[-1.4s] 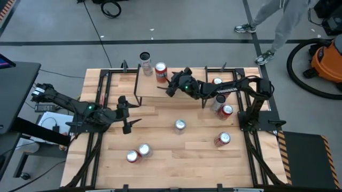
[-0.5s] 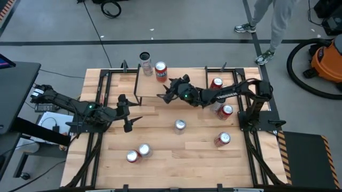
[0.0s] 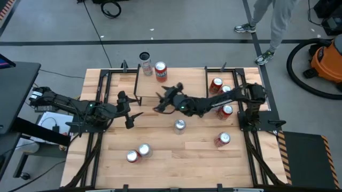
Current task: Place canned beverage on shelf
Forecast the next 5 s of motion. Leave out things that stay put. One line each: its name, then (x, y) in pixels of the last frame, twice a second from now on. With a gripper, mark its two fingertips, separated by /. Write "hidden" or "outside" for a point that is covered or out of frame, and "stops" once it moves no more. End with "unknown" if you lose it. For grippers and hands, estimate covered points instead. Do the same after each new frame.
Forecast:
robot's left gripper: (140, 101)/(143, 112) (141, 102)/(143, 114) (140, 103)/(143, 114) (140, 103)/(143, 114) (140, 104)/(143, 115) (144, 114)/(145, 126) stops
robot's right gripper: (156, 92)/(162, 86) (152, 90)/(156, 85) (156, 88)/(159, 82) (157, 85)/(160, 79) (155, 88)/(158, 83) (163, 102)/(166, 95) (172, 125)/(174, 115) (175, 126)/(181, 115) (175, 128)/(182, 118) (178, 132)/(179, 120) (183, 130)/(182, 117)

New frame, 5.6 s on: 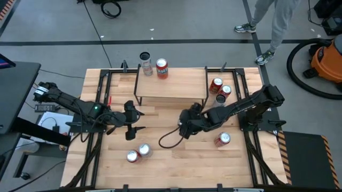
robot's right gripper: (178, 124)/(185, 112) (179, 127)/(187, 117) (181, 128)/(185, 118) (184, 128)/(185, 116) (184, 126)/(185, 113) (179, 120)/(185, 108) (170, 107)/(176, 94) (170, 75)/(175, 65) (168, 73)/(173, 65) (166, 73)/(170, 66) (166, 83)/(169, 76)

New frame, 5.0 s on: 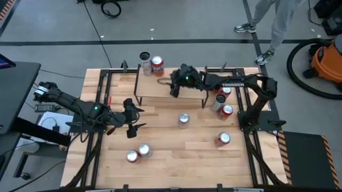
silver Diet Coke can: (184, 121) (184, 121) hidden hidden hidden hidden (169, 99) (169, 87) (170, 76) (172, 69) (173, 69)
robot's right gripper: (166, 83)/(169, 76) (166, 113)/(168, 102) (174, 122)/(178, 110) (178, 124)/(183, 113) (178, 125)/(181, 116) (174, 117)/(176, 107) (165, 102)/(166, 91) (163, 87)/(165, 76) (168, 75)/(170, 65) (169, 67)/(171, 57) (170, 69)/(171, 59)

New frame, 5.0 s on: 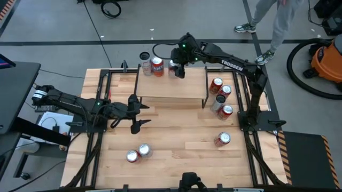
robot's right gripper: (170, 69)/(171, 59) (169, 70)/(171, 57) (170, 70)/(173, 56) (179, 75)/(183, 63) (179, 68)/(182, 59) (178, 63)/(181, 54) (177, 62)/(181, 54) (177, 59)/(180, 51) (178, 72)/(182, 61) (172, 74)/(176, 63) (169, 74)/(173, 65)

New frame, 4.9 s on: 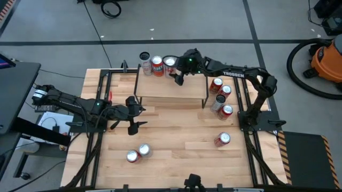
robot's left gripper: (146, 110)/(147, 122) (146, 110)/(147, 122) (146, 111)/(147, 122) (146, 111)/(147, 122) (146, 111)/(147, 122) (146, 111)/(147, 122) (144, 110)/(146, 121) (143, 108)/(145, 119) (149, 107)/(151, 117) (146, 118)/(147, 127) (146, 118)/(146, 126)
robot's right gripper: (169, 75)/(173, 65) (172, 72)/(174, 63) (172, 76)/(173, 66) (172, 78)/(173, 66) (174, 77)/(175, 65) (178, 75)/(180, 62) (179, 74)/(184, 61) (175, 92)/(179, 79) (174, 114)/(174, 101) (178, 132)/(180, 118) (182, 127)/(184, 114)

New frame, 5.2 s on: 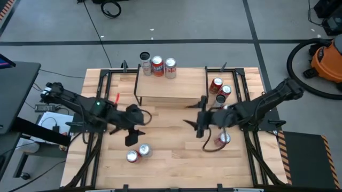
robot's left gripper: (145, 125)/(145, 133) (146, 137)/(146, 147) (129, 146)/(130, 157) (124, 151)/(127, 162) (129, 147)/(131, 156) (128, 150)/(130, 158) (132, 152)/(135, 163) (134, 149)/(137, 162) (133, 149)/(136, 162) (131, 149)/(134, 162) (130, 148)/(133, 161)
robot's right gripper: (183, 120)/(185, 108) (185, 115)/(187, 103) (184, 114)/(186, 102) (182, 110)/(183, 98) (181, 109)/(182, 97) (181, 109)/(182, 97) (181, 109)/(182, 97) (182, 111)/(183, 99) stops

